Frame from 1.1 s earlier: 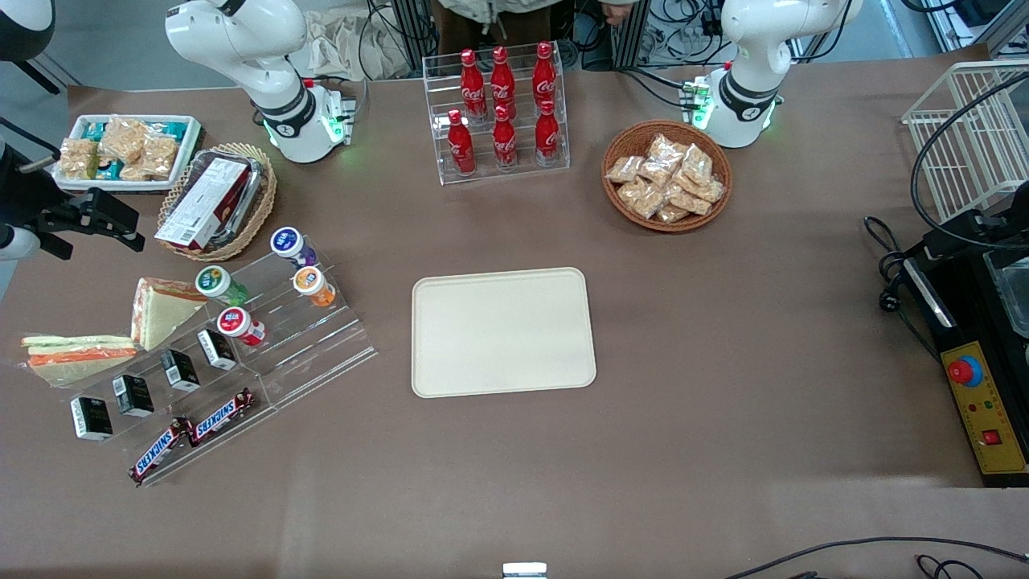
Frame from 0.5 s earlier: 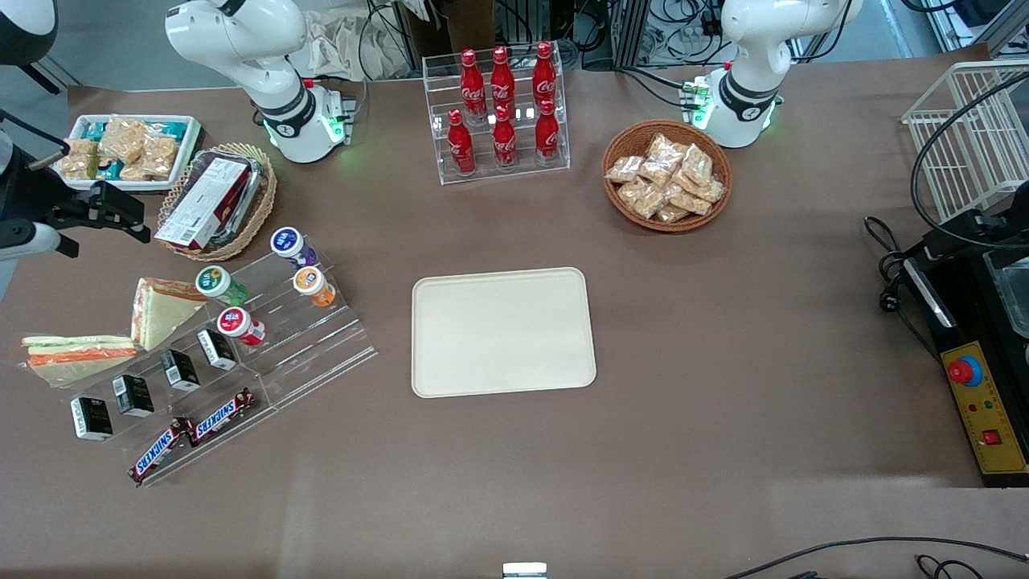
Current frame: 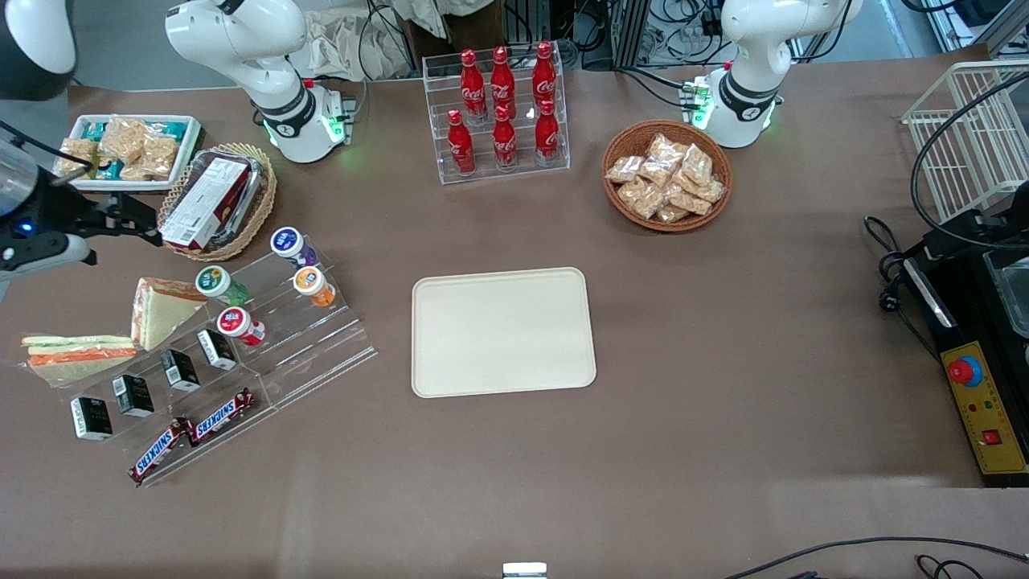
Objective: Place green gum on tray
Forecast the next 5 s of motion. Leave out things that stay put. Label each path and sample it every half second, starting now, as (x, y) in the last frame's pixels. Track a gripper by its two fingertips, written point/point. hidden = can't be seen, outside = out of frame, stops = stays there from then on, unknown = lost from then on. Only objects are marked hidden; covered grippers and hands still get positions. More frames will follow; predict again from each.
green gum bottle with white lid: (220, 285) (220, 285) (220, 285) (220, 285) (223, 279) (231, 263) (239, 247) (306, 244) (399, 268) (437, 296) (441, 299)
gripper: (101, 259)/(160, 241) (156, 273)/(208, 258) (184, 284)/(232, 270) (190, 287)/(236, 274) (201, 287)/(234, 278) (195, 287)/(225, 278) (168, 249)/(203, 242) (294, 221)/(327, 223) (395, 259)/(424, 264) (423, 289)/(449, 294) (427, 291)/(453, 296)

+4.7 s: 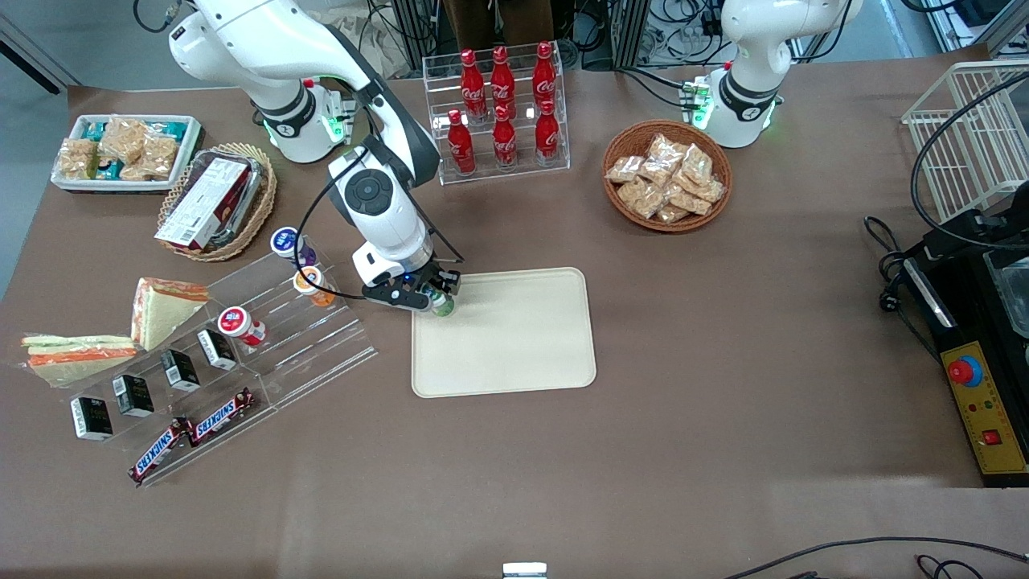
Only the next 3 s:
gripper: (426, 291)/(451, 296) (421, 290)/(457, 297) (420, 289)/(459, 296) (402, 256)/(449, 262) (342, 226)/(397, 231) (186, 242)/(249, 244) unknown

